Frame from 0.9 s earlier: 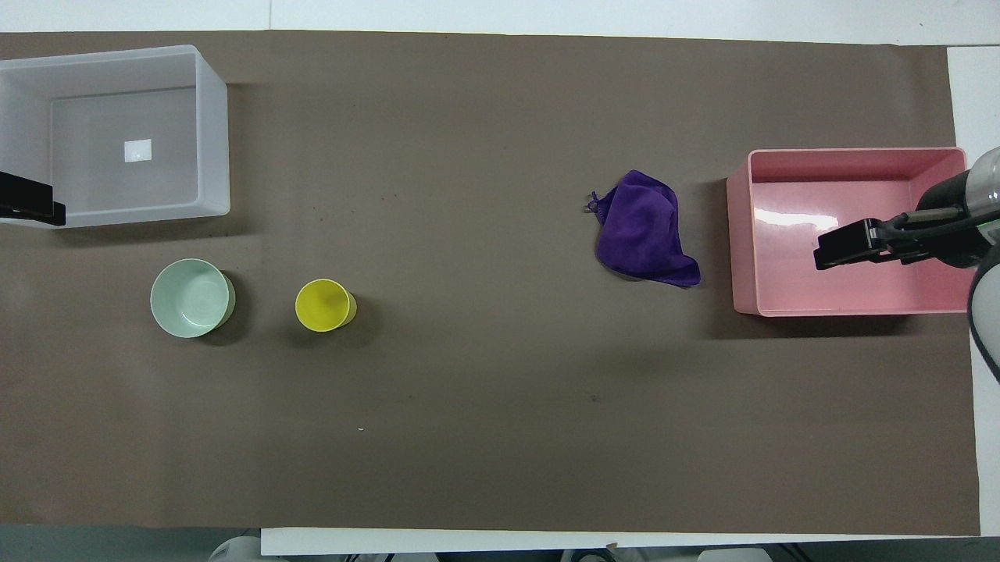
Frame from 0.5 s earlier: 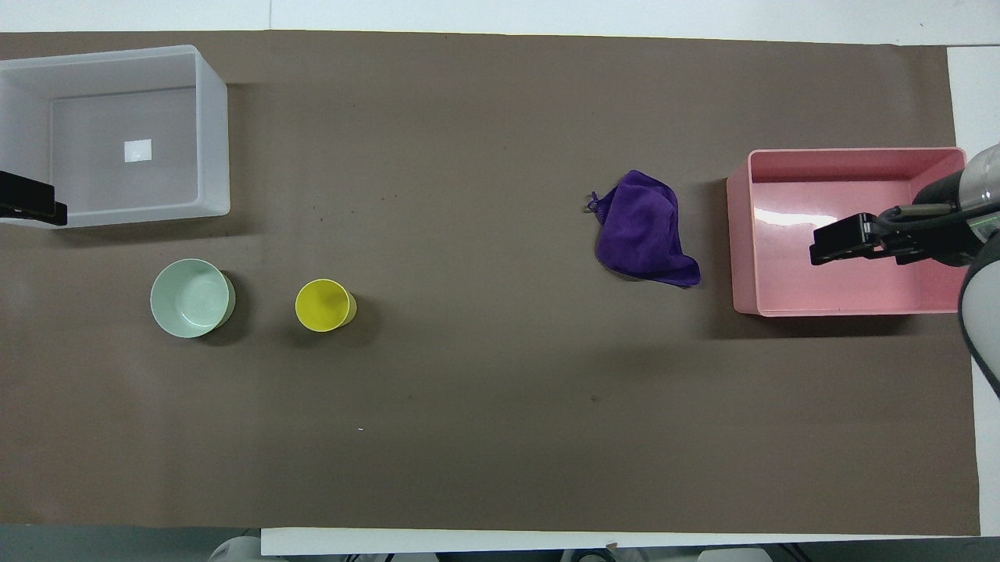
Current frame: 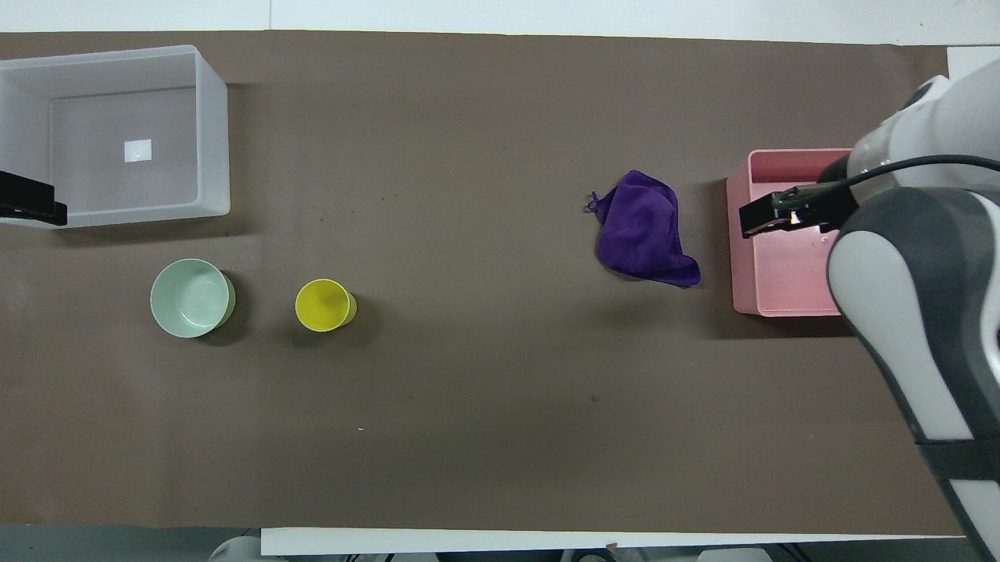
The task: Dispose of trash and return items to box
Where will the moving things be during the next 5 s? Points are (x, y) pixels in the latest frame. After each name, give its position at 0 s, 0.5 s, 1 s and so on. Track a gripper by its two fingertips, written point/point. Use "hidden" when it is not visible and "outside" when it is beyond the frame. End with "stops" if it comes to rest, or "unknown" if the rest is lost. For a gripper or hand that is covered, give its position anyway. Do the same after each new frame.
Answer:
pale green bowl: (192, 298) (192, 298) (192, 298) (195, 294) (152, 195) (134, 133) (148, 140) stops
yellow cup: (325, 304) (325, 304) (325, 304) (325, 304) (325, 304) (325, 304) (325, 304) (325, 304) (325, 307) (322, 307) (297, 265)
purple cloth: (644, 231) (644, 231) (644, 231) (656, 229) (770, 233) (840, 244) (820, 258) (803, 261) stops
robot's left gripper: (54, 213)/outside (107, 234)/(33, 241) (194, 309)/(150, 315) (166, 300)/(164, 300) (37, 198)/(34, 199) (110, 137)/(108, 137) (96, 112)/(49, 120) (257, 253)/(186, 264) (308, 317)/(250, 327) (308, 321)/(299, 323) (281, 269)/(278, 270)
robot's right gripper: (816, 226)/(745, 230) (712, 224)/(656, 231) (672, 238)/(648, 239) (675, 227)/(673, 227) (771, 229)/(769, 229) (899, 246)/(898, 246) (847, 260)/(840, 259) (854, 252)/(813, 251) (865, 234)/(797, 241) (887, 256)/(811, 267) (911, 265)/(830, 277)

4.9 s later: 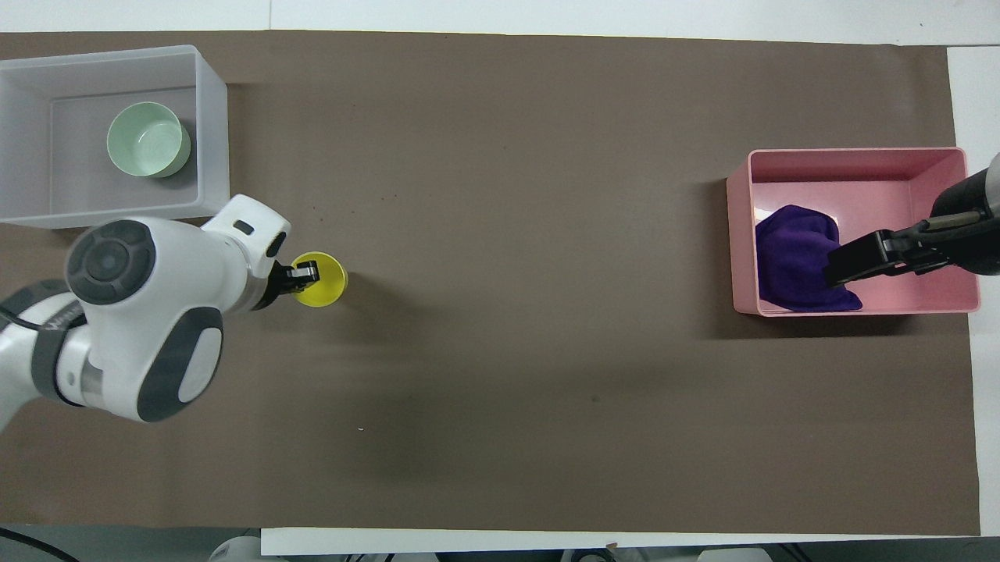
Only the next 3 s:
yellow cup: (319, 279) (176, 187) (123, 138) (144, 134) stops
robot's left gripper: (296, 285)/(293, 286) (63, 160)/(59, 162) (101, 144)/(99, 146) (115, 128)/(83, 143) (61, 172)/outside (69, 194)/outside (67, 195)/outside

